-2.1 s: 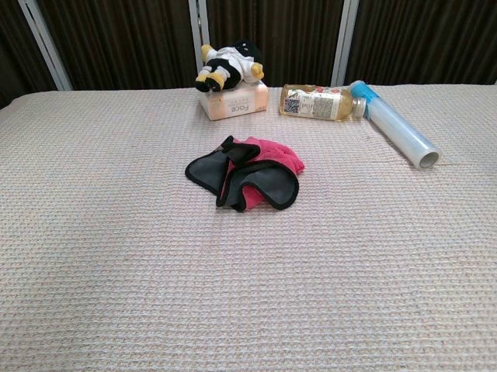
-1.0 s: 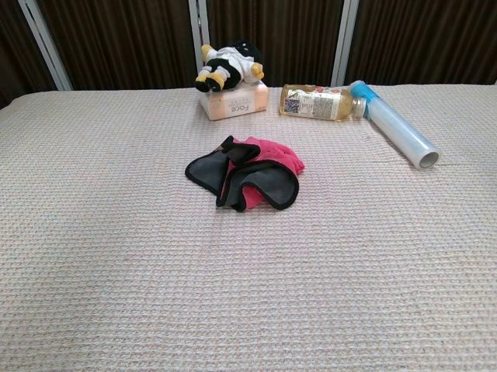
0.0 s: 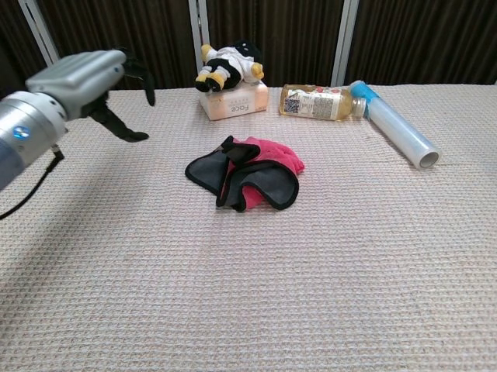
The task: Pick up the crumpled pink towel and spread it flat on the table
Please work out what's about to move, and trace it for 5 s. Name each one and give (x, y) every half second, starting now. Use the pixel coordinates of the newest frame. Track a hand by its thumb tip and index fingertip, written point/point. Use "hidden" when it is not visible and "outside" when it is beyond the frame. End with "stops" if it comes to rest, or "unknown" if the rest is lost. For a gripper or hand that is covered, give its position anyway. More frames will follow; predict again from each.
pink towel with black trim: (245, 173) (245, 173) (245, 173) (246, 169) (261, 144) (313, 91) (342, 62) (295, 58) (299, 101) (353, 110) (374, 111)
left robot hand: (148, 137)/(152, 105) (232, 161)/(237, 136) (243, 157)/(247, 137) (231, 147)/(236, 135) (239, 107)/(245, 94) outside outside outside outside outside outside

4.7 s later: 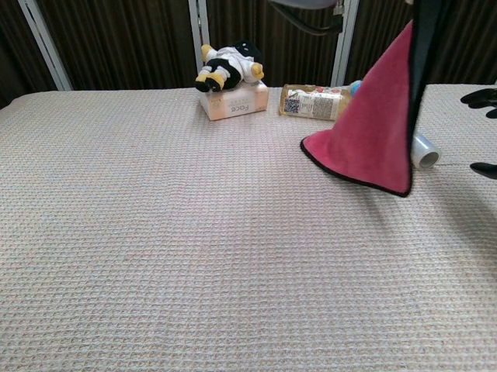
pink towel with black trim: (379, 113) (371, 110) (361, 114) (374, 108) (379, 104) (377, 103) (373, 102) (378, 101) (382, 100) (383, 96) (381, 93)
right robot hand: (471, 166)/(461, 100) (468, 175)/(459, 110) (438, 187)/(430, 123) (415, 187)/(407, 139) (393, 187)/(396, 142) (387, 179)/(400, 131) (388, 167)/(412, 116) (384, 175)/(409, 123) (383, 171)/(406, 121) (400, 161)/(424, 109) (413, 158)/(436, 115)

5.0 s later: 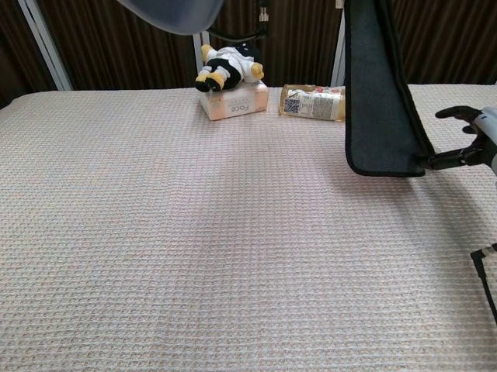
pink towel with black trim: (381, 93) (381, 95) (371, 95) (365, 96) (362, 97) (356, 92) (332, 84) (320, 85) (320, 66) (324, 74) (326, 118)
left robot hand: outside outside outside outside outside outside outside (238, 12)/(235, 3) outside (266, 12)/(262, 5) (254, 72)/(249, 63)
right robot hand: (413, 158)/(436, 115) (413, 146)/(430, 110) (426, 144)/(431, 117) (425, 145)/(429, 127) (422, 144)/(426, 129) (428, 110)/(432, 93) (432, 43)/(436, 23) (404, 19)/(408, 5) outside (401, 11)/(405, 0) (408, 79)/(406, 63)

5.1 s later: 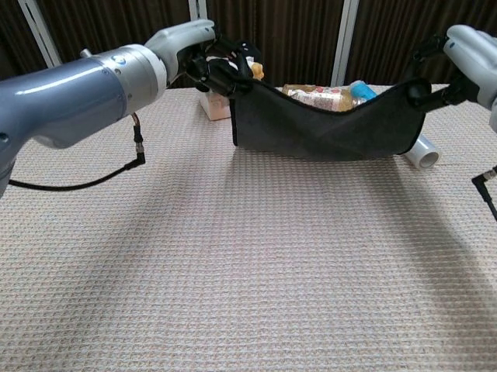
pink towel with black trim: (326, 129) (324, 158) (307, 184) (306, 194) (306, 194) (306, 194) (306, 194) (306, 194) (299, 192) stops
left robot hand: (251, 88)/(245, 77) (238, 148)/(233, 139) (207, 202)/(211, 181) (157, 240)/(188, 183) (137, 193)/(164, 170) (176, 151)/(203, 147) (218, 164)/(240, 156) (235, 173)/(259, 160) (218, 168)/(243, 156) (214, 172)/(238, 151) (212, 172)/(239, 107)
right robot hand: (409, 96)/(407, 78) (416, 162)/(407, 144) (422, 210)/(404, 170) (451, 243)/(434, 171) (476, 233)/(460, 158) (484, 215)/(473, 141) (492, 204)/(484, 134) (492, 204)/(485, 136) (490, 203)/(483, 134) (489, 204)/(482, 134) (495, 200)/(486, 129)

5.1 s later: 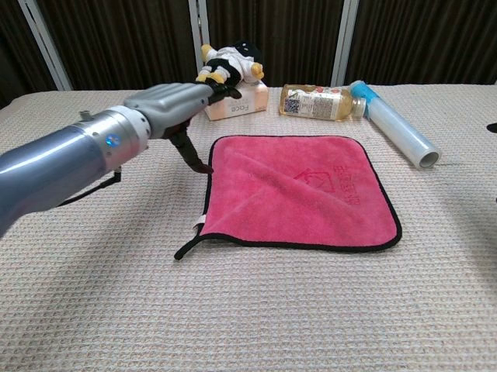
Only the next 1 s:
left robot hand: (212, 171)/(240, 97) (33, 193)/(56, 93) outside

